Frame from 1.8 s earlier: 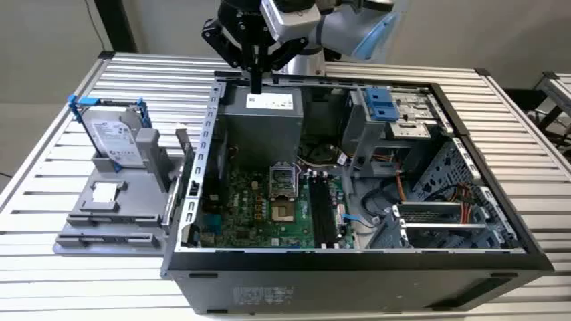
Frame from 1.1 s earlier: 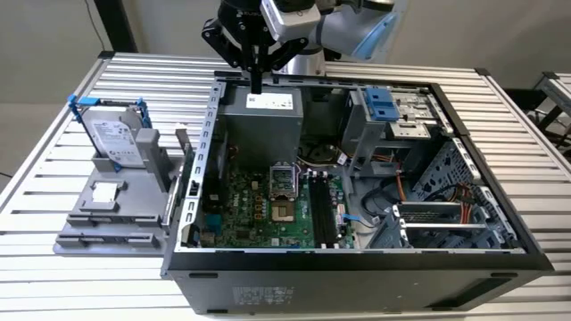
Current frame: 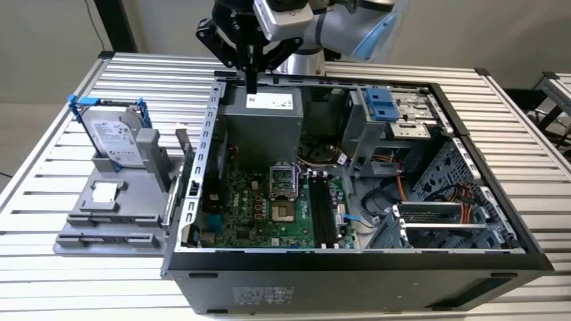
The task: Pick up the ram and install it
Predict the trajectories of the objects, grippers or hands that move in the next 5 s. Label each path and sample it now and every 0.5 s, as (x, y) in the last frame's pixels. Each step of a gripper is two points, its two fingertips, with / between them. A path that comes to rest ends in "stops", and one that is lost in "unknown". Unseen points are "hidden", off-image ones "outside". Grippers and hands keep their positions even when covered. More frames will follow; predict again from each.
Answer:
gripper: (254, 90)/(254, 90) (246, 90)/(246, 90) (239, 90)/(239, 90) (231, 90)/(231, 90) (223, 89)/(223, 89) (213, 89)/(213, 89) (203, 89)/(203, 89) (194, 88)/(194, 88) (184, 88)/(184, 88) (174, 88)/(174, 88) (164, 87)/(164, 87)

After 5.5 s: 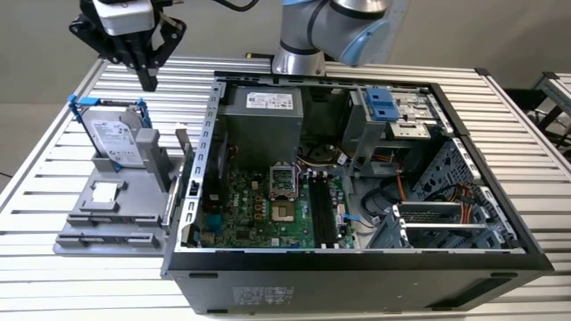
gripper: (153, 87)/(153, 87) (142, 87)/(142, 87) (132, 86)/(132, 86) (122, 86)/(122, 86) (113, 86)/(113, 86) (104, 85)/(104, 85) (97, 85)/(97, 85) (92, 85)/(92, 85) stops

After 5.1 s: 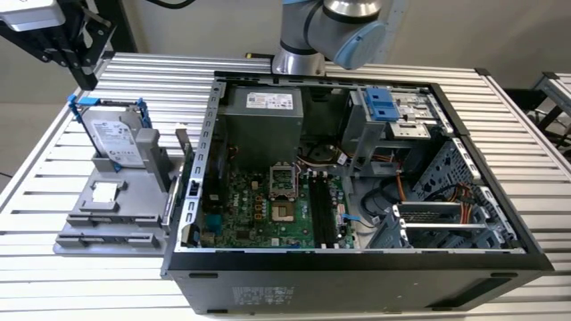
gripper: (91, 85)/(91, 85) (91, 85)/(91, 85) (90, 88)/(90, 88) (87, 91)/(87, 91) (84, 95)/(84, 95) (80, 98)/(80, 98) (77, 102)/(77, 102) (73, 106)/(73, 106) (69, 112)/(69, 112) (66, 118)/(66, 118) (62, 125)/(62, 125)

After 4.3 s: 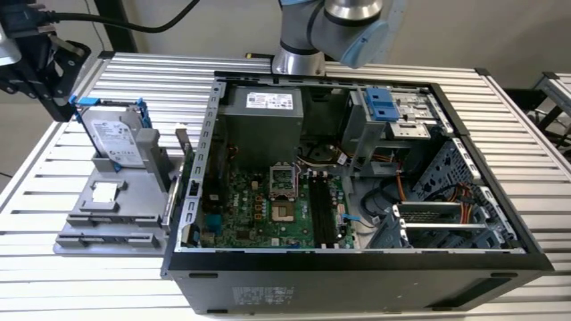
gripper: (67, 116)/(67, 116) (63, 122)/(63, 122) (59, 129)/(59, 129) (55, 136)/(55, 136) (52, 140)/(52, 140) stops

